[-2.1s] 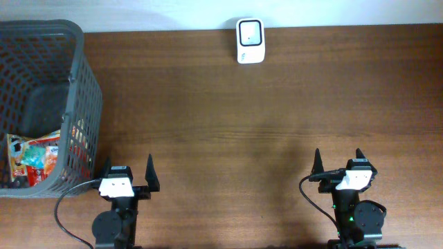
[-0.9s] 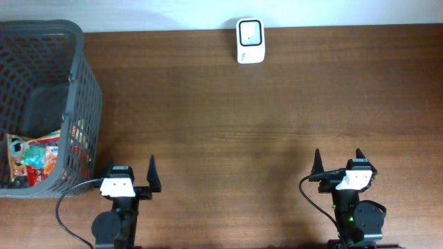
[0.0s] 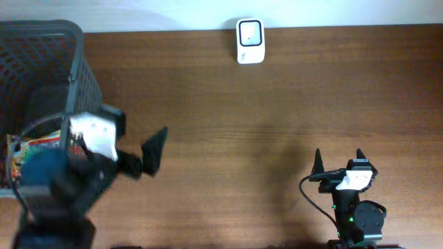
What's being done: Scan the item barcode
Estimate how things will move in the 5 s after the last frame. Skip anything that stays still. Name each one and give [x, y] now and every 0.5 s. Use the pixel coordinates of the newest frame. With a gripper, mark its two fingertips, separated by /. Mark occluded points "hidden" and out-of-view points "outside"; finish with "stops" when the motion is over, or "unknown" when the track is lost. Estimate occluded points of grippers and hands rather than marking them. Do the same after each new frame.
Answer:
teal tissue pack: hidden hidden hidden hidden hidden hidden [110, 58] [181, 93] [239, 120] stops
robot's left gripper: [121, 111]/[163, 126] [3, 106]/[50, 75] outside/[12, 92] [28, 148]/[38, 133] [41, 158]/[51, 146] [18, 112]/[18, 112] [163, 52]/[163, 52] [229, 117]/[240, 118] [143, 43]/[185, 40] [31, 126]/[59, 96] [46, 157]/[66, 127]

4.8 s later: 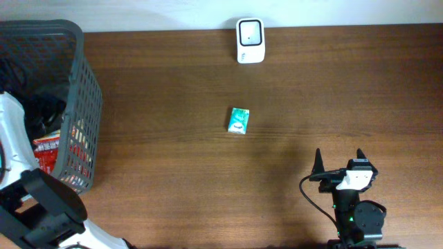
red Hacks candy bag: [43, 166] hidden [48, 147] [119, 66] [150, 87] [181, 108] [206, 124] stops
robot's left gripper: [37, 146]/[59, 116] [59, 170]/[73, 147] [45, 138]/[46, 137] [119, 64]/[121, 63] [208, 115]/[211, 115] [164, 61]/[206, 63] outside/[30, 90] [42, 165]/[61, 135] [60, 184]/[76, 160] [56, 148]/[56, 148] [153, 52]/[153, 51]

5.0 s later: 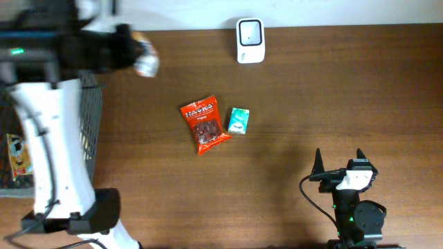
orange tissue pack: [145, 55] [258, 126] [260, 131] [260, 131] [260, 131] [260, 131] [260, 131] [260, 131] [260, 131] [260, 131] [268, 134]
large pale yellow snack bag: [42, 152] [42, 152] [42, 152] [42, 152] [42, 152] [42, 152] [42, 152] [42, 148] [64, 124] [164, 85] [232, 115]
robot's left gripper: [153, 52]/[153, 51] [254, 119]/[267, 122] [162, 37]/[200, 33] [5, 97]/[34, 62] [38, 144]/[52, 119] [54, 145]/[54, 145] [48, 150]/[59, 130] [51, 154]/[62, 137] [24, 118]/[24, 118] [129, 48]/[129, 48] [234, 107]/[237, 107]

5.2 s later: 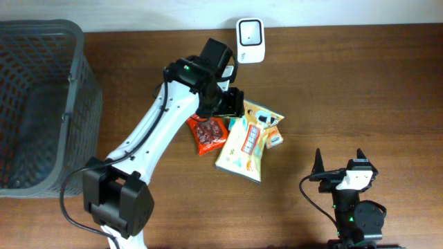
orange tissue pack: [272, 136] [274, 134] [274, 134] [274, 134] [274, 134] [274, 134] [274, 134] [278, 131] stops
large pale yellow snack bag: [248, 140] [251, 154] [251, 155] [251, 155] [251, 155] [251, 155] [251, 155] [256, 154] [252, 154] [229, 154] [209, 155]
robot's left gripper: [220, 113]/[244, 112] [90, 82]/[139, 69] [120, 104]/[162, 92] [163, 117]/[199, 112] [144, 113]/[181, 105] [122, 116]/[158, 103] [122, 115]/[158, 102] [122, 117]/[158, 104] [122, 117]/[158, 105] [122, 117]/[158, 104] [149, 134]/[182, 128]
robot's right gripper: [319, 150]/[356, 150] [319, 150]/[356, 150] [319, 150]/[356, 150] [297, 171]/[330, 144] [272, 123]/[283, 109] [231, 156]/[260, 154] [225, 163]/[250, 158] [236, 158]/[256, 157] [248, 158]/[248, 158] [240, 134]/[244, 134] [226, 133]/[255, 136]

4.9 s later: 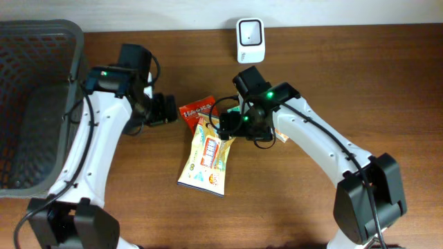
red Hacks candy bag: [206, 124] [206, 124] [206, 124] [206, 124] [206, 124] [206, 124] [206, 124] [206, 124] [183, 118] stops
orange tissue pack: [280, 128] [280, 128] [280, 128] [280, 128] [280, 128] [280, 128] [280, 128] [280, 128] [280, 128] [280, 128] [291, 124]
large pale yellow snack bag: [209, 154] [211, 157] [213, 159] [212, 158] [152, 98] [178, 120] [204, 142] [230, 164] stops
robot's left gripper: [139, 127]/[174, 119] [186, 157]/[209, 156] [193, 158]/[210, 159] [203, 161]/[203, 161] [153, 102]/[153, 102] [199, 131]/[220, 133] [163, 98]/[180, 95] [199, 127]/[199, 127] [170, 116]/[170, 116] [157, 108]/[187, 102] [157, 108]/[188, 102]
robot's right gripper: [221, 136]/[251, 137] [248, 119]/[270, 127] [248, 119]/[270, 127] [251, 122]/[271, 128] [287, 101]/[315, 104] [311, 98]/[342, 105] [273, 102]/[292, 104] [250, 128]/[251, 128] [280, 128]/[280, 128] [283, 127]/[284, 127] [289, 122]/[289, 123]

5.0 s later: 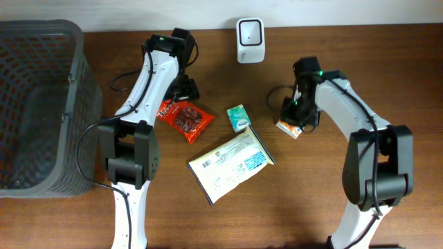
teal tissue pack: [239, 118] [245, 118] [263, 116] [273, 114] stops
large pale yellow snack bag: [230, 164] [230, 164] [230, 164] [230, 164] [230, 164] [232, 163] [239, 161] [246, 159] stops
robot's left gripper: [157, 108]/[188, 102] [157, 108]/[188, 102] [157, 108]/[188, 102] [159, 106]/[190, 99] [192, 120]/[222, 124] [199, 161]/[203, 161] [186, 160]/[190, 159] [216, 170]/[219, 169] [230, 158]/[230, 158] [184, 128]/[208, 123] [194, 166]/[219, 161]
robot's right gripper: [289, 122]/[289, 123] [235, 115]/[236, 115] [292, 94]/[292, 94] [261, 122]/[261, 122] [290, 119]/[290, 119] [257, 131]/[257, 131] [259, 146]/[259, 146] [273, 143]/[274, 143] [267, 156]/[267, 156] [276, 134]/[309, 133] [267, 152]/[287, 152]

